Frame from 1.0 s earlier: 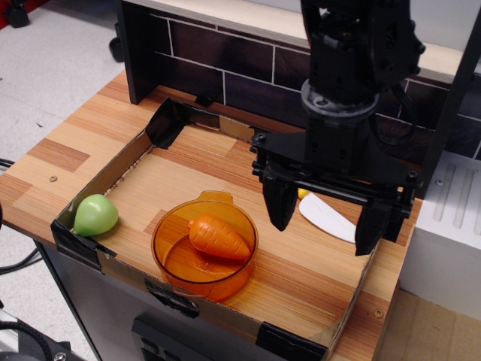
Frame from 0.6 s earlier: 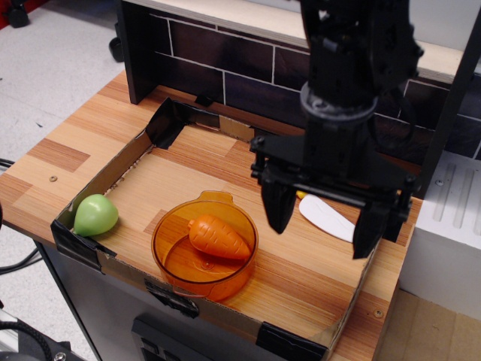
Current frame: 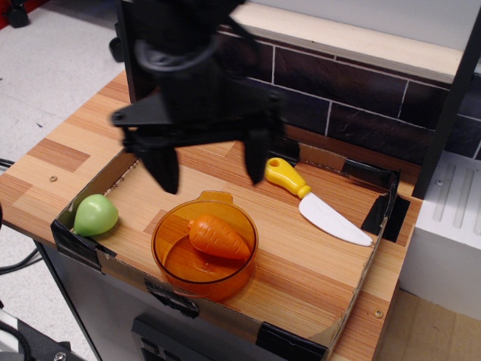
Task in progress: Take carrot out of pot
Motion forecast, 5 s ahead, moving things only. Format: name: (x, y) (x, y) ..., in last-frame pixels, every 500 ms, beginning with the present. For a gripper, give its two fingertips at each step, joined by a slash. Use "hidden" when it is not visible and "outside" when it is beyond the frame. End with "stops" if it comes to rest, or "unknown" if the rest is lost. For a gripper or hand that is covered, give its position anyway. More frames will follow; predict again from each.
orange toy carrot: (218, 238) (218, 238) (218, 238) (218, 238) (212, 240) (204, 242) (200, 244) (197, 233) (232, 152) (320, 156) (344, 178)
black robot gripper: (172, 193)/(256, 183) (148, 207)/(219, 169) (161, 226)/(216, 183) (168, 254)/(220, 215) (176, 266)/(227, 230) (178, 273)/(225, 239) (186, 268)/(219, 245) (183, 255)/(217, 231) (219, 179)/(254, 151) (307, 179)/(338, 154) (333, 199)/(362, 174)

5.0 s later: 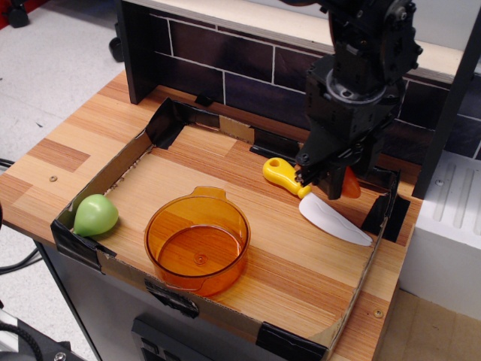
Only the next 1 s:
orange toy carrot: (344, 178) (348, 184) (352, 190)
black robot gripper: (333, 199)/(362, 174) (334, 204)/(371, 178) (336, 210)/(379, 181)

